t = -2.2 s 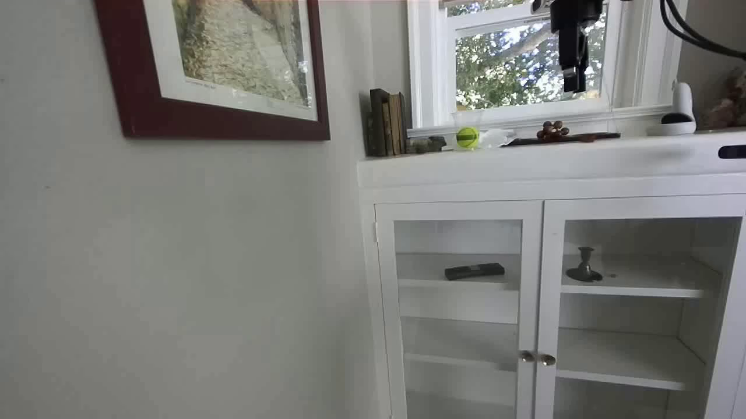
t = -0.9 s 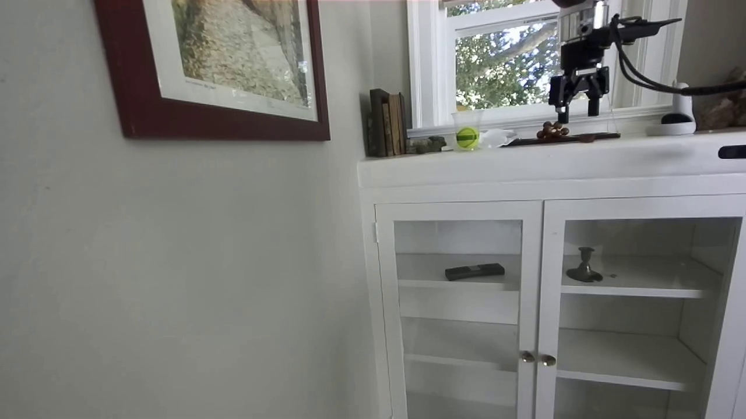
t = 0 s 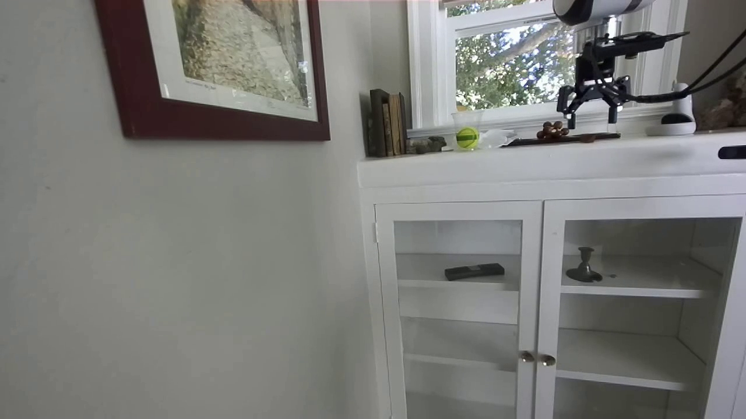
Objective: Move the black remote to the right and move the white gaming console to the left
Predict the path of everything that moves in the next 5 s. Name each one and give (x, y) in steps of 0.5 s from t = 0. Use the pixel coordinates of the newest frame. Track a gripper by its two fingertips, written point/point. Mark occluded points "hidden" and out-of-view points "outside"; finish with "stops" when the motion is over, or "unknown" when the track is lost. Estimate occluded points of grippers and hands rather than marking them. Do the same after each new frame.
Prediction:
small black remote: (586, 139) (586, 139) (586, 139) (586, 139) (586, 139) (602, 129) (620, 118) (638, 111) (636, 113) (630, 120) (624, 128)
gripper: (610, 123)/(572, 129) (610, 129)/(570, 133) (608, 132)/(570, 135) (602, 136)/(575, 138) (591, 139)/(581, 139) (593, 135)/(584, 136) (622, 120)/(611, 121) (643, 112)/(632, 113) (641, 113)/(631, 115) (634, 122)/(623, 123) (627, 129)/(617, 130)

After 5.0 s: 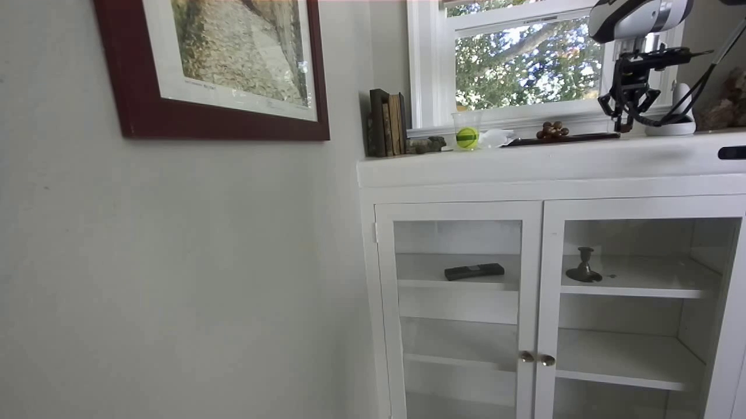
gripper: (627, 129)/(617, 130) (627, 134)/(617, 134) (633, 131)/(616, 133) (645, 113)/(609, 118) (668, 83)/(625, 92) (711, 58)/(658, 76) (730, 62)/(677, 79) (721, 68)/(672, 82) (708, 75)/(662, 86) (696, 85)/(652, 92) (695, 88)/(651, 94)

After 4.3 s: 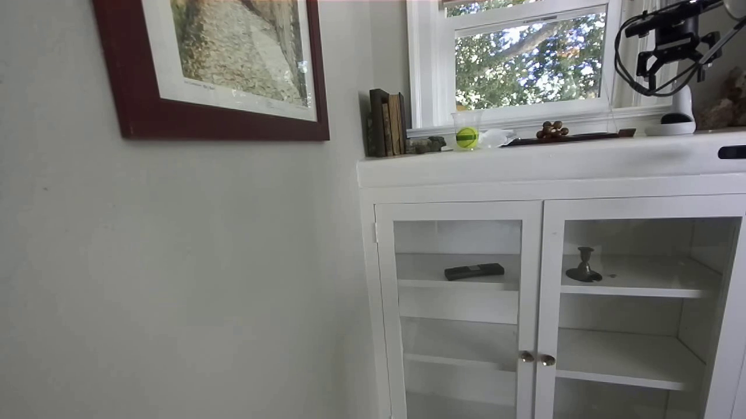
white gaming controller: (675, 114) (675, 114) (675, 114) (675, 113) (676, 113) (675, 110) (672, 99) (638, 92) (604, 93) (589, 93) (579, 93)
gripper: (698, 82)/(654, 90) (694, 87)/(650, 93) (693, 91)/(656, 97) (685, 95)/(669, 98) (686, 95)/(670, 97) (692, 90)/(675, 93) (693, 79)/(676, 84) (654, 71)/(639, 75) (613, 74)/(598, 77) (603, 74)/(589, 76) (589, 75)/(577, 77)

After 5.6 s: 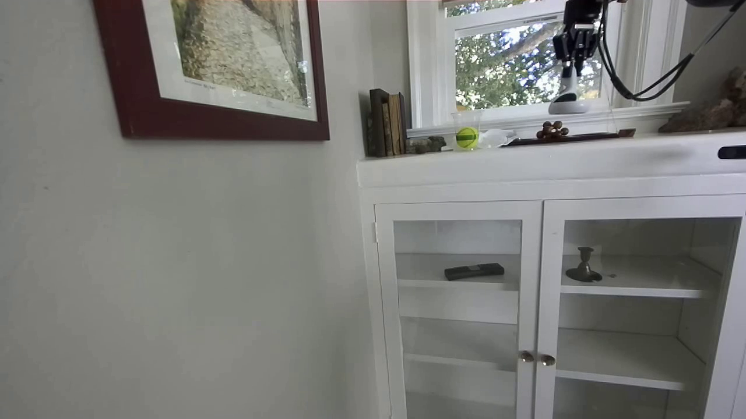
white gaming controller: (568, 93) (563, 97) (559, 101) (554, 101) (550, 101) (548, 101) (544, 101) (541, 105) (543, 111) (546, 116) (549, 122)
gripper: (576, 76)/(567, 77) (573, 76)/(565, 76) (565, 85)/(561, 85) (554, 86)/(556, 85) (549, 86)/(555, 85) (547, 87)/(554, 86) (542, 87)/(552, 87) (536, 89)/(548, 90) (539, 98)/(552, 98) (544, 101)/(557, 100) (542, 107)/(555, 107)

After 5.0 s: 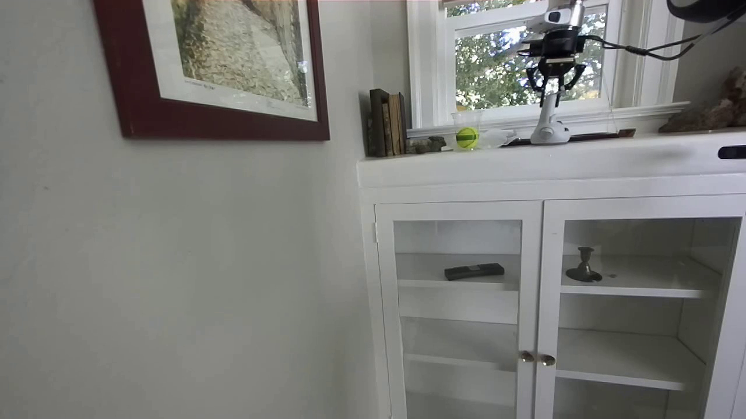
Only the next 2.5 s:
gripper: (542, 107)/(555, 107) (540, 109)/(553, 109) (540, 109)/(553, 109) (532, 105)/(564, 105) (546, 78)/(586, 73) (558, 49)/(596, 38)

